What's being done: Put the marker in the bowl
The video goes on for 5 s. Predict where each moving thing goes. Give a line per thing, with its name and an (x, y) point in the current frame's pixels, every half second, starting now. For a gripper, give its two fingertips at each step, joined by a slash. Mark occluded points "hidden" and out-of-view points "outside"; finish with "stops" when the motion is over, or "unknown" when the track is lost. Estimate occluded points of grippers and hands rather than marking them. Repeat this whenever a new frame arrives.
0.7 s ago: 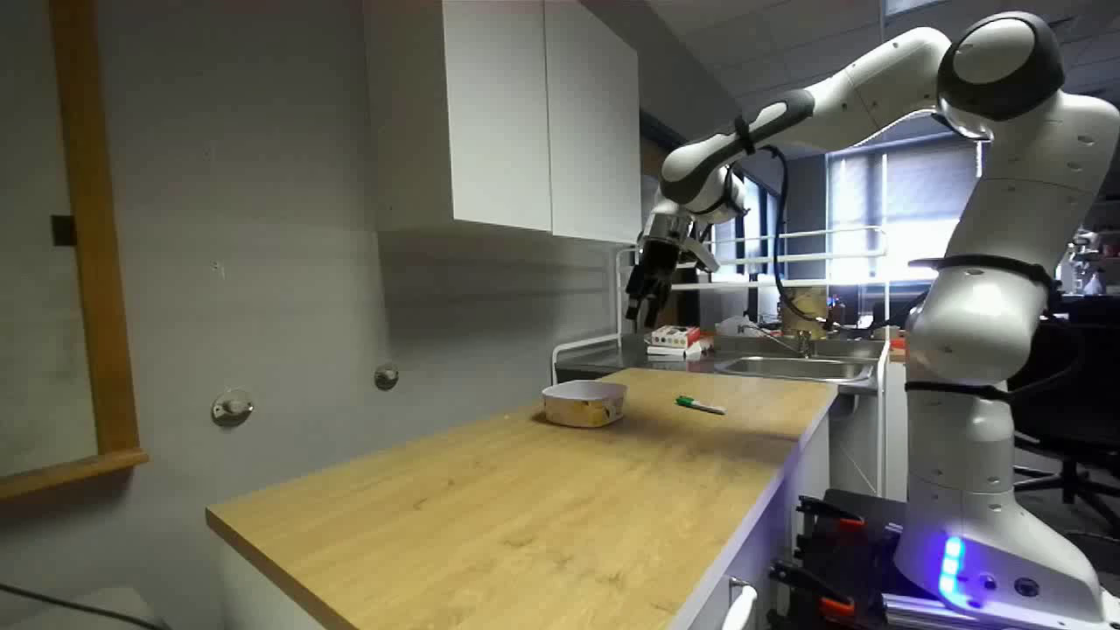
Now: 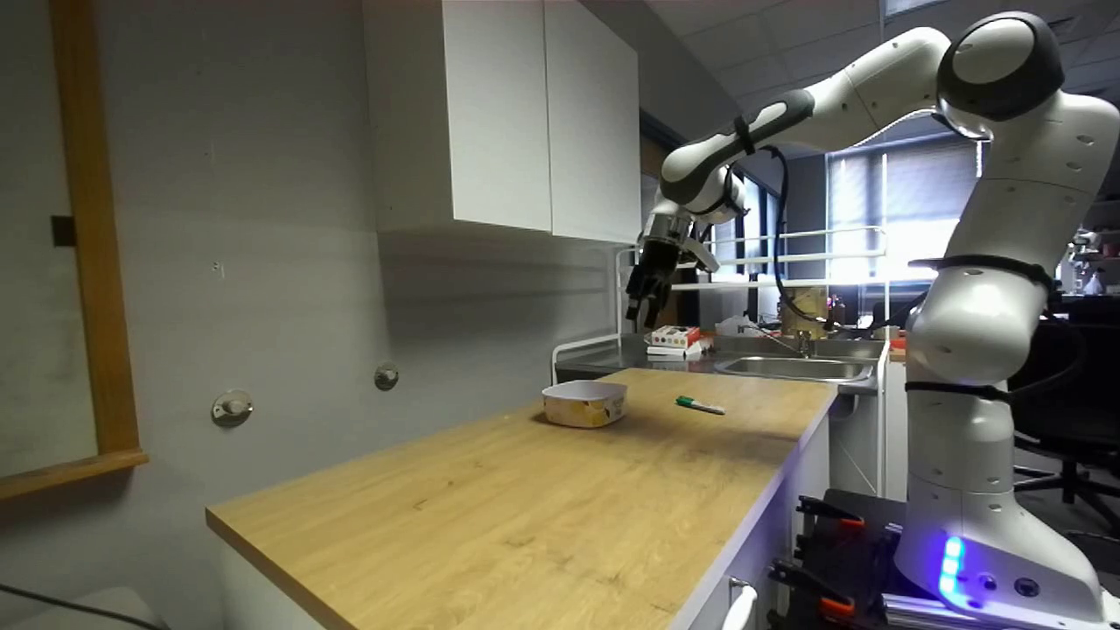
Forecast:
green marker: (700, 406) (700, 406) (700, 406) (700, 406) (700, 406) (700, 406) (701, 405) (702, 404) (699, 397) (684, 379) (656, 345)
gripper: (646, 328)/(627, 321) (652, 336)/(631, 330) (676, 361)/(652, 359) (705, 378)/(682, 381) (712, 384)/(688, 388) (709, 392)/(686, 396) (712, 403)/(690, 408) (705, 406)/(695, 407) (701, 400)/(695, 401) (681, 379)/(676, 379) (648, 338)/(642, 337)

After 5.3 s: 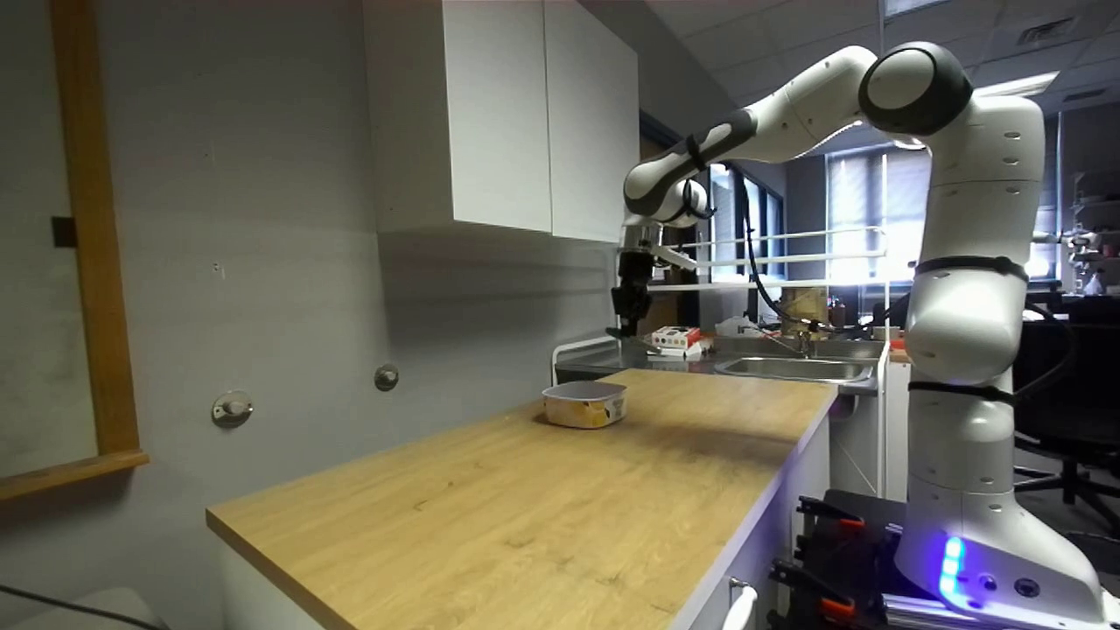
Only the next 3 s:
green marker: (635, 341) (603, 357) (584, 359) (592, 368) (596, 372) hidden hidden
gripper: (628, 337)/(623, 336) (596, 353)/(591, 353) (576, 353)/(570, 354) (589, 365)/(583, 366) (594, 368)/(588, 369) stops

